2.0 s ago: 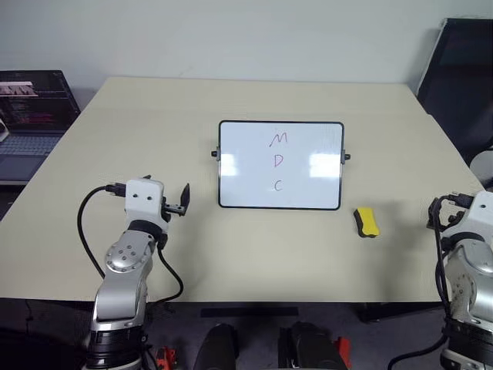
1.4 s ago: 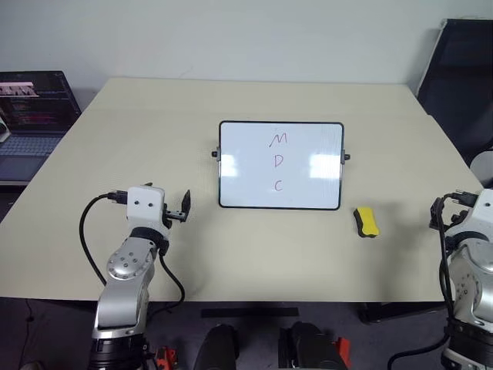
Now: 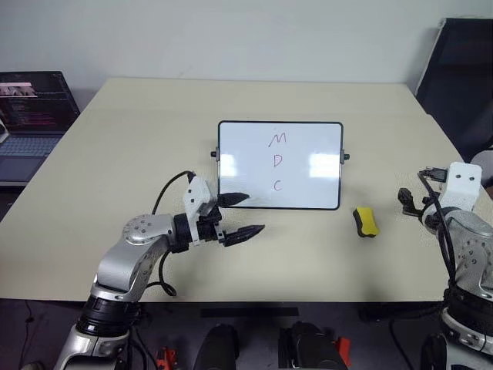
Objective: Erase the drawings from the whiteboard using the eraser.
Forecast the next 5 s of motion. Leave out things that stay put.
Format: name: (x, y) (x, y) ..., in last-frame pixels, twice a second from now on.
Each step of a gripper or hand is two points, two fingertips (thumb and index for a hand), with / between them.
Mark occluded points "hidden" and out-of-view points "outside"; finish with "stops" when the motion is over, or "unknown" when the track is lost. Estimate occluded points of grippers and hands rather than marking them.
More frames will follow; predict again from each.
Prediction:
left gripper: (250, 196)/(265, 226) (250, 203)/(260, 236) (249, 205)/(256, 240) (248, 207)/(251, 244) (247, 206)/(250, 242) (246, 205)/(250, 241) (245, 203)/(249, 240) (245, 203)/(249, 239) (244, 201)/(249, 238) stops
right gripper: (401, 194)/(448, 196) (382, 202)/(428, 204) (366, 211)/(412, 212) (350, 220)/(396, 220) (352, 219)/(396, 220) (353, 218)/(396, 218) (353, 217)/(396, 217) (354, 217)/(393, 217) (356, 219)/(390, 218) (364, 221)/(382, 220) (365, 217)/(384, 217)

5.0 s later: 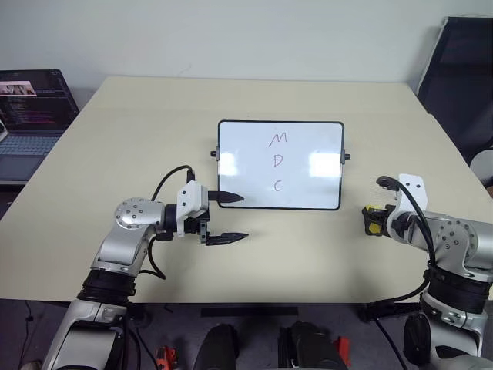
yellow and black eraser: (374, 220) (377, 177) (350, 149) (318, 124) (303, 127) (293, 128) (283, 130) (277, 134) (272, 145) (281, 137) (285, 130)
left gripper: (245, 199)/(249, 234) (246, 182)/(258, 214) (233, 174)/(253, 201) (220, 170)/(246, 191) (220, 167)/(247, 188) (218, 167)/(246, 187) (208, 172)/(237, 190) (206, 171)/(237, 189) (212, 166)/(243, 185) (220, 165)/(249, 185) (222, 163)/(251, 183)
right gripper: (365, 217)/(384, 217) (367, 174)/(388, 172) (341, 150)/(360, 144) (310, 129)/(327, 119) (297, 133)/(312, 122) (286, 133)/(301, 122) (276, 135)/(291, 123) (270, 140)/(285, 128) (265, 150)/(280, 138) (274, 142)/(288, 130) (278, 136)/(293, 124)

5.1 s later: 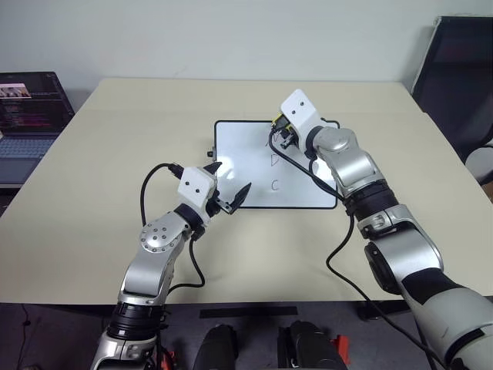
yellow and black eraser: (285, 129) (260, 140) (276, 134) (289, 133) (261, 140) (250, 143) (272, 131) (284, 127) (290, 132) (308, 153) (327, 175)
left gripper: (223, 163)/(251, 183) (220, 168)/(249, 187) (219, 169)/(248, 189) (220, 166)/(249, 187) (218, 167)/(248, 187) (217, 168)/(247, 187) (218, 166)/(248, 186) (220, 166)/(249, 187) (219, 167)/(248, 187) (216, 170)/(246, 189) (214, 173)/(244, 191)
right gripper: (278, 135)/(293, 123) (253, 146)/(268, 134) (269, 140)/(284, 128) (282, 138)/(297, 127) (254, 145)/(269, 133) (243, 148)/(257, 137) (265, 137)/(279, 125) (277, 132)/(292, 120) (282, 136)/(297, 125) (300, 155)/(317, 147) (317, 173)/(337, 169)

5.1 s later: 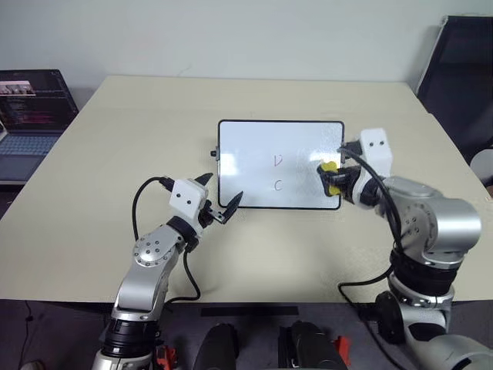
yellow and black eraser: (330, 179) (333, 174) (313, 161) (287, 148) (281, 149) (268, 166) (269, 162) (282, 149) (298, 145) (328, 169) (340, 192)
left gripper: (213, 173)/(243, 191) (214, 173)/(244, 191) (219, 172)/(248, 190) (222, 171)/(251, 189) (220, 171)/(250, 188) (216, 173)/(248, 189) (216, 171)/(248, 188) (218, 170)/(250, 187) (220, 172)/(251, 189) (222, 172)/(252, 190) (225, 172)/(254, 191)
right gripper: (320, 177)/(340, 173) (323, 173)/(342, 169) (304, 163)/(322, 155) (280, 152)/(296, 142) (274, 154)/(289, 143) (261, 171)/(276, 159) (262, 168)/(277, 156) (274, 154)/(289, 143) (290, 148)/(306, 140) (319, 168)/(338, 164) (331, 191)/(350, 189)

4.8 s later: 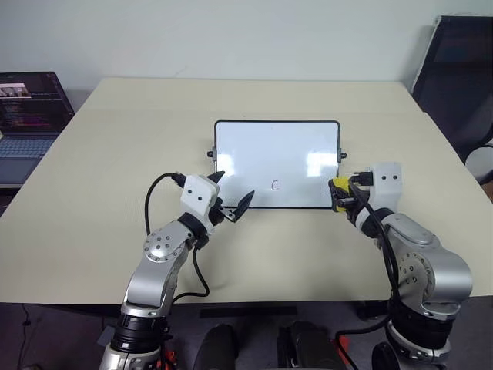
yellow and black eraser: (340, 194) (340, 190) (337, 177) (334, 165) (326, 169) (323, 166) (322, 169) (323, 171) (324, 172) (341, 168) (337, 170)
right gripper: (331, 193)/(350, 190) (331, 188)/(350, 186) (328, 177)/(347, 172) (324, 166)/(343, 160) (317, 170)/(335, 163) (314, 170)/(331, 159) (314, 174)/(329, 161) (316, 176)/(330, 163) (317, 177)/(330, 163) (334, 173)/(349, 158) (329, 175)/(344, 161)
human hand: outside outside outside (414, 219)/(427, 206) (487, 234)/(468, 207) (411, 227)/(412, 187) (432, 246)/(423, 202) (458, 256)/(440, 221) outside outside (439, 221)/(456, 220)

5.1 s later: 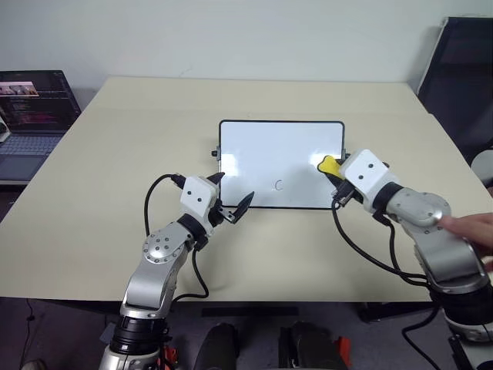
yellow and black eraser: (334, 171) (307, 158) (295, 158) (286, 163) (280, 172) (273, 190) (275, 192) (287, 159) (313, 173) (328, 172) (344, 174)
right gripper: (327, 176)/(342, 162) (300, 164)/(314, 150) (289, 164)/(302, 150) (280, 168)/(292, 155) (274, 178)/(286, 165) (268, 196)/(280, 183) (269, 198)/(281, 185) (281, 165)/(293, 152) (307, 179)/(320, 166) (321, 177)/(336, 165) (337, 180)/(352, 167)
human hand: (439, 221)/(456, 220) (478, 218)/(475, 201) outside outside outside outside outside outside outside outside outside

